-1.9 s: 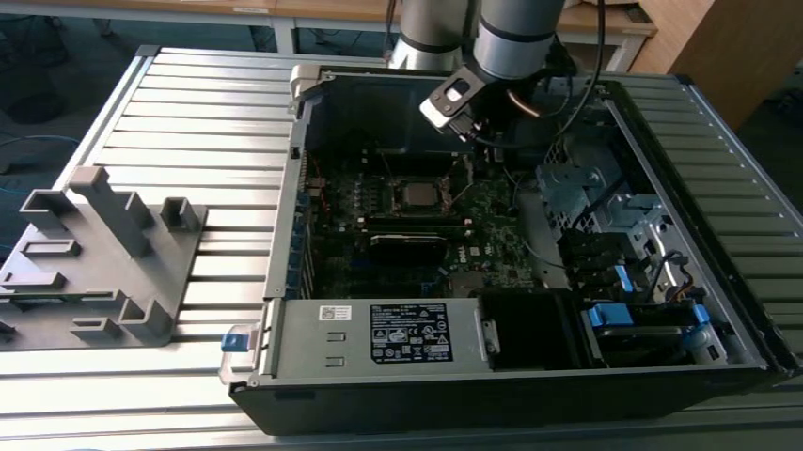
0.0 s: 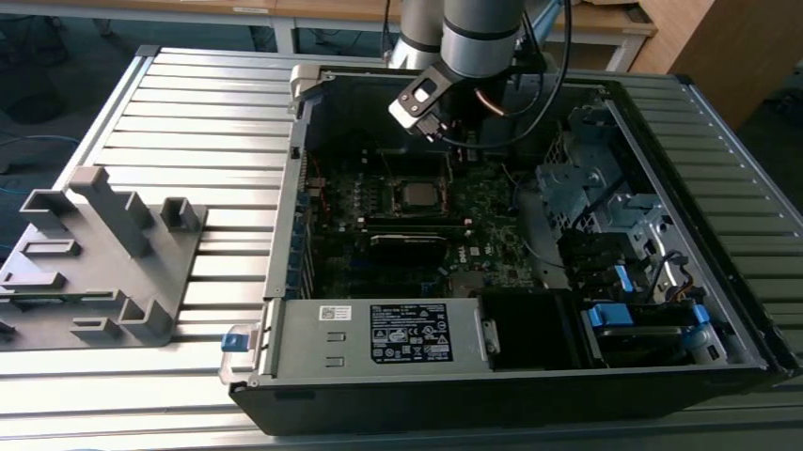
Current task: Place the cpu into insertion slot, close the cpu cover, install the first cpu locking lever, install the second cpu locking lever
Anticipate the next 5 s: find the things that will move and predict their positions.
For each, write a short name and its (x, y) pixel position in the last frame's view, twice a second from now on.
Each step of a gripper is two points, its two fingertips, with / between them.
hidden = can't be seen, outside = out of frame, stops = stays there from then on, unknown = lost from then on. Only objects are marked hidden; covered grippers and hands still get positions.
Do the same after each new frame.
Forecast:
gripper: (459, 177)/(459, 177) (454, 177)/(454, 177) (454, 177)/(454, 177) (448, 177)/(448, 177) (448, 177)/(448, 177) (447, 177)/(447, 177) (441, 178)/(441, 178) (438, 180)/(438, 180) stops

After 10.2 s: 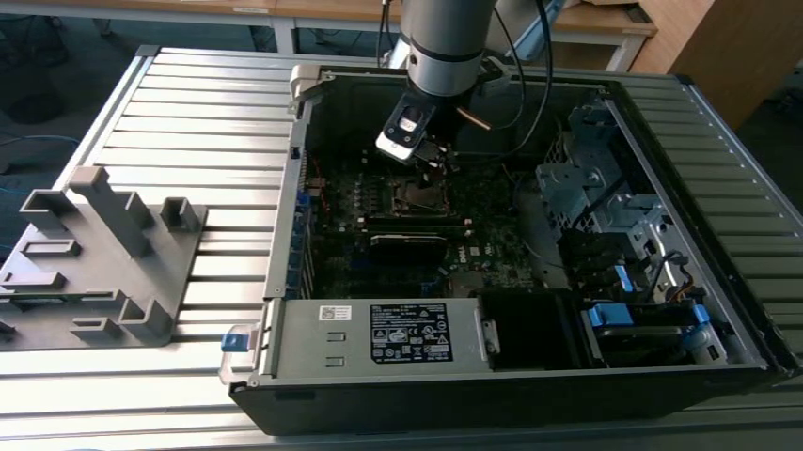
metal cpu locking lever: (435, 190) (435, 191) (434, 192) (433, 192) (433, 193) (432, 194) (431, 195) (429, 197) (428, 200) stops

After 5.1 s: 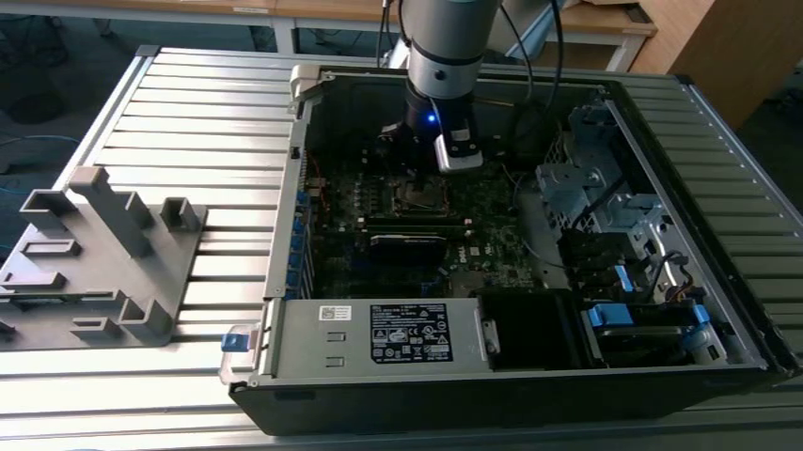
gripper: (419, 189)/(419, 189) (419, 190)/(419, 190) (419, 190)/(419, 190) (419, 190)/(419, 190) (420, 190)/(420, 190) (419, 191)/(419, 191) (416, 191)/(416, 191) (411, 191)/(411, 191) (405, 192)/(405, 191) stops

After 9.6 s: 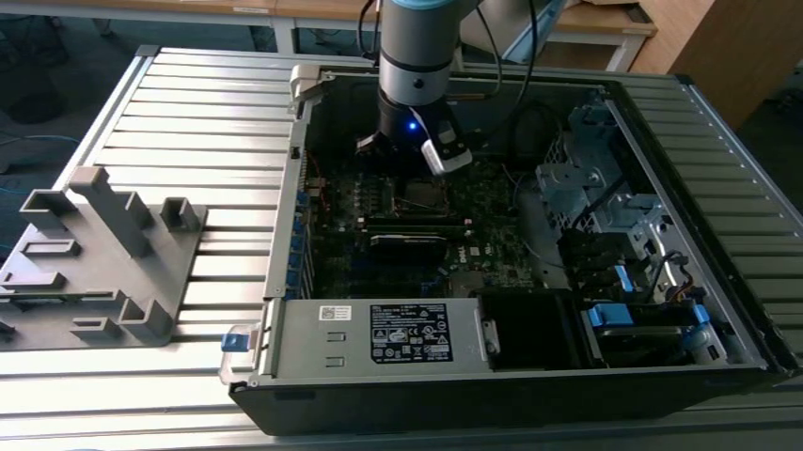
gripper: (399, 195)/(399, 195) (400, 192)/(399, 192) (400, 191)/(400, 191) (407, 191)/(406, 191) (414, 191)/(414, 191) stops

